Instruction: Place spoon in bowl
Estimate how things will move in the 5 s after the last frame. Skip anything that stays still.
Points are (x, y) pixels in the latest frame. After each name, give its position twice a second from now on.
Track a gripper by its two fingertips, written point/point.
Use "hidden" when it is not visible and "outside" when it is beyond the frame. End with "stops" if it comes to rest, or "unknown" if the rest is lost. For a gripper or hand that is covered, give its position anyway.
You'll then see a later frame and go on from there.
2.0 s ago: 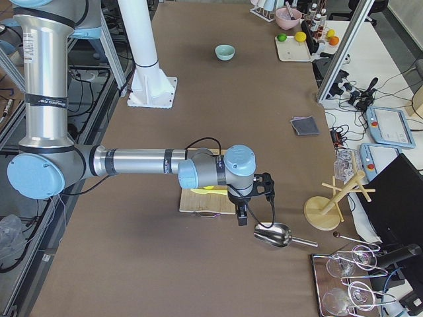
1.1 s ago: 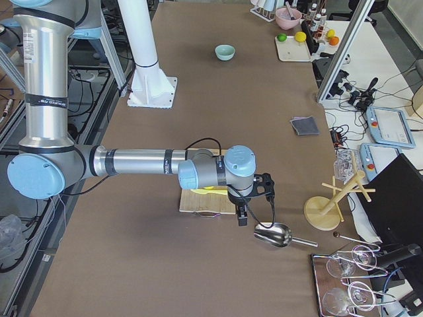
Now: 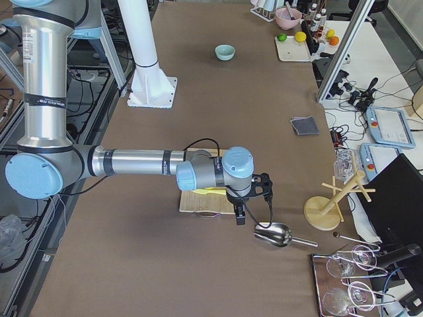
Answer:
mint green bowl: (225, 52) (225, 52) (225, 52) (225, 52) (225, 52) (225, 52) (225, 52) (226, 55) (228, 62) (226, 69) (221, 77)
robot's left gripper: outside outside/(236, 4) (234, 12)/(232, 17) (229, 27)/(228, 32) (227, 38)/(225, 44) (227, 44)/(224, 49) (226, 48)/(225, 52) (226, 50)/(226, 51) (229, 57)/(229, 57) (223, 70)/(223, 70) (219, 78)/(219, 78)
robot's right gripper: (237, 197)/(240, 220) (237, 190)/(241, 212) (236, 174)/(241, 194) (233, 163)/(239, 181) (230, 157)/(237, 174) (229, 155)/(235, 172) (229, 153)/(235, 170) (229, 152)/(235, 169) (230, 146)/(234, 163) (223, 149)/(227, 164) (218, 154)/(222, 168)

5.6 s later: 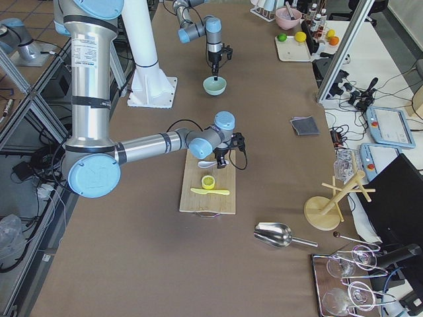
white spoon: (211, 163) (211, 163) (211, 163) (215, 145) (219, 123) (223, 103) (218, 88) (215, 83) (215, 86) (215, 88) (215, 89)
robot's left gripper: (216, 81)/(216, 81) (215, 82)/(215, 82) (213, 83)/(213, 83) (213, 82)/(213, 83) (220, 64)/(218, 70) (229, 45)/(226, 51) (233, 38)/(229, 44) (233, 38)/(229, 44) (233, 39)/(229, 45) (234, 37)/(230, 43) (239, 23)/(234, 30)
robot's right gripper: (216, 158)/(219, 168) (217, 160)/(218, 165) (217, 160)/(217, 162) (219, 154)/(220, 157) (230, 131)/(231, 134) (229, 99)/(229, 102) (222, 82)/(222, 84) (224, 82)/(224, 84) (224, 82)/(223, 86) (226, 77)/(223, 88) (233, 94)/(232, 106)

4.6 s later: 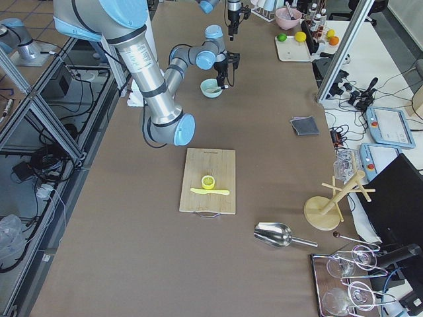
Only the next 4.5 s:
robot's left gripper: (235, 35)/(231, 41) (239, 19)/(235, 25) (239, 4)/(234, 10) outside/(230, 5) outside/(229, 5) (231, 0)/(228, 5) outside/(229, 4) stops
robot's right gripper: (226, 78)/(224, 89) (236, 100)/(236, 113) (241, 129)/(245, 145) (240, 156)/(246, 174) (241, 165)/(247, 184) (240, 167)/(245, 187) (238, 165)/(243, 185) (238, 164)/(242, 184) (237, 169)/(240, 190) (233, 176)/(234, 198)

